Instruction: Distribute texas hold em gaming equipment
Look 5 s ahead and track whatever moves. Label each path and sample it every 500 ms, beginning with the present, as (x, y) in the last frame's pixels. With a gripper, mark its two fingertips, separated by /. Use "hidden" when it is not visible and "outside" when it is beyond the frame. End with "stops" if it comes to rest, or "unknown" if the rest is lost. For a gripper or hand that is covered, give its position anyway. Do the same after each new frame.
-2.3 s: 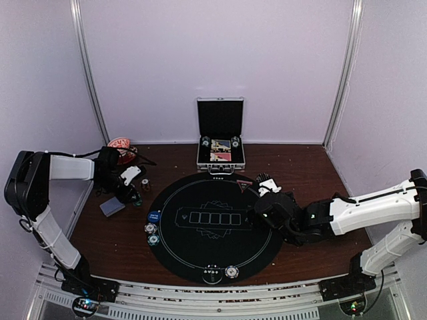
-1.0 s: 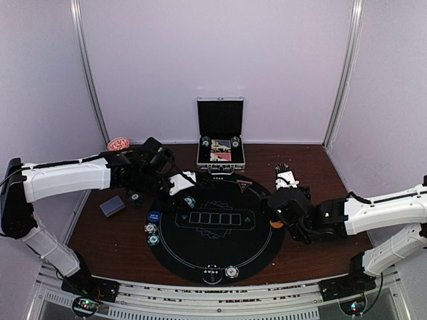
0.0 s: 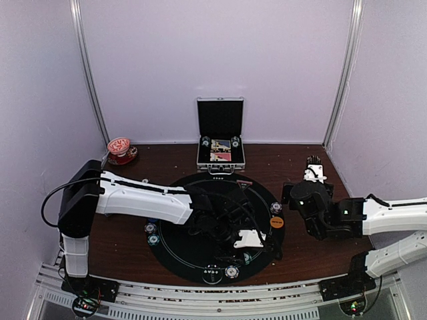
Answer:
green poker chip stack: (245, 258) (246, 265) (247, 269) stops
left gripper: (237, 262)/(246, 253) (238, 268)/(247, 260) (239, 272)/(248, 264) (239, 273)/(248, 264) (239, 273)/(247, 263) (238, 271)/(246, 259) (223, 248)/(233, 237) (169, 183)/(182, 176) (134, 188)/(145, 181) (132, 198)/(143, 191) (132, 205)/(143, 199)

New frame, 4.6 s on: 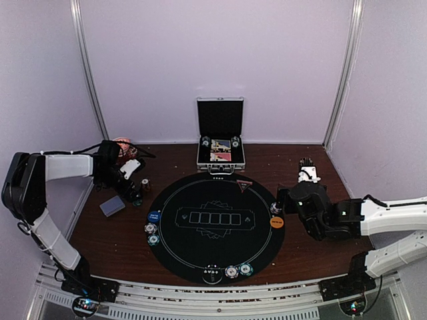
green poker chip stack: (136, 198) (136, 198) (136, 198) (136, 196) (134, 189) (156, 180) (206, 172) (231, 180) (256, 188) (267, 193) (269, 197)
left gripper: (131, 201)/(142, 194) (132, 205)/(142, 199) (133, 204)/(140, 199) (132, 202)/(140, 196) (131, 195)/(139, 190) (153, 185)/(161, 180) (200, 178)/(210, 172) (225, 186)/(235, 181) (250, 194)/(260, 189) (261, 198)/(270, 194) (264, 201)/(273, 197)
right gripper: (277, 204)/(279, 189) (277, 204)/(279, 189) (277, 204)/(279, 189) (277, 204)/(279, 189) (277, 204)/(279, 189) (279, 203)/(281, 187) (284, 200)/(288, 183) (292, 197)/(296, 178) (299, 194)/(304, 173) stops

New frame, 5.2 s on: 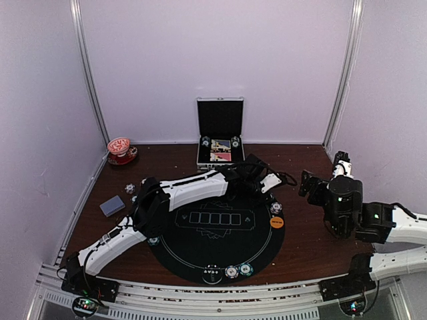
left gripper: (264, 203)/(272, 198) (263, 203)/(273, 197) (260, 203)/(271, 195) (250, 203)/(263, 195) (217, 187)/(230, 179) (155, 170)/(166, 163) (137, 170)/(148, 163) (140, 177)/(150, 171) (141, 181)/(151, 176) (142, 184)/(151, 179) (142, 187)/(151, 182)
right gripper: (300, 194)/(305, 172) (300, 194)/(305, 172) (300, 194)/(305, 172) (299, 194)/(304, 172) (290, 199)/(294, 178) (276, 206)/(278, 189) (271, 209)/(271, 194) stops

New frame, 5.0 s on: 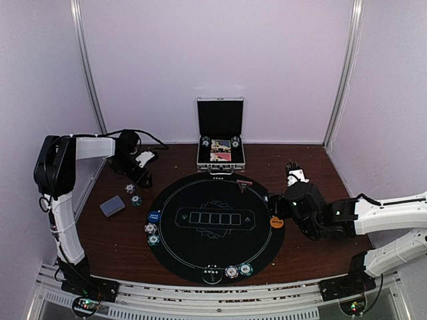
red and black poker chip stack: (145, 182) (145, 182) (145, 182) (146, 189) (155, 214) (159, 236) (160, 246) stops
left gripper: (142, 187)/(151, 182) (143, 186)/(150, 181) (142, 186)/(149, 181) (142, 194)/(150, 188) (150, 219)/(157, 212) (153, 241)/(160, 233) (153, 251)/(160, 242) (153, 252)/(160, 243) (152, 254)/(160, 243) (146, 243)/(155, 230) (147, 191)/(159, 184)

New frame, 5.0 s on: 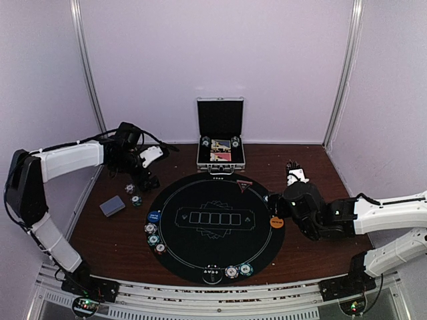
red and black poker chip stack: hidden (145, 185) (145, 185) (145, 185) (146, 184) (148, 182) (150, 179) (175, 180) (223, 184) (251, 187) (257, 189)
left gripper: (147, 191)/(159, 183) (144, 183)/(154, 177) (142, 186)/(152, 180) (142, 187)/(150, 182) (143, 187)/(151, 182) (145, 185)/(153, 181) (147, 184)/(155, 179) (171, 185)/(179, 180) (219, 191)/(227, 185) (247, 194)/(255, 188) (252, 194)/(261, 189)
right gripper: (269, 209)/(269, 195) (268, 209)/(268, 195) (268, 209)/(268, 195) (268, 209)/(268, 195) (268, 209)/(268, 195) (269, 209)/(269, 195) (269, 209)/(269, 195) (272, 208)/(272, 191) (277, 204)/(279, 185) (280, 202)/(283, 181) (281, 202)/(284, 181)

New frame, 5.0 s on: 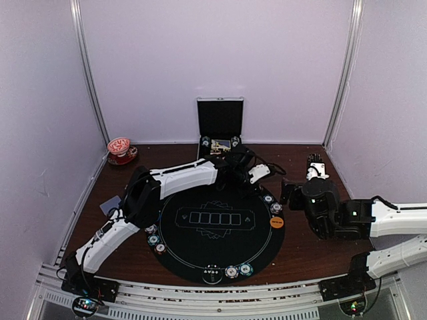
left gripper: (253, 194)/(262, 189) (254, 194)/(263, 189) (253, 196)/(264, 190) (251, 197)/(263, 190) (236, 193)/(249, 185) (197, 175)/(209, 167) (160, 173)/(172, 166) (145, 183)/(155, 177) (141, 188)/(151, 183) stops
right gripper: (281, 202)/(284, 181) (281, 202)/(283, 181) (281, 202)/(283, 181) (281, 202)/(283, 181) (280, 203)/(282, 182) (278, 205)/(279, 185) stops

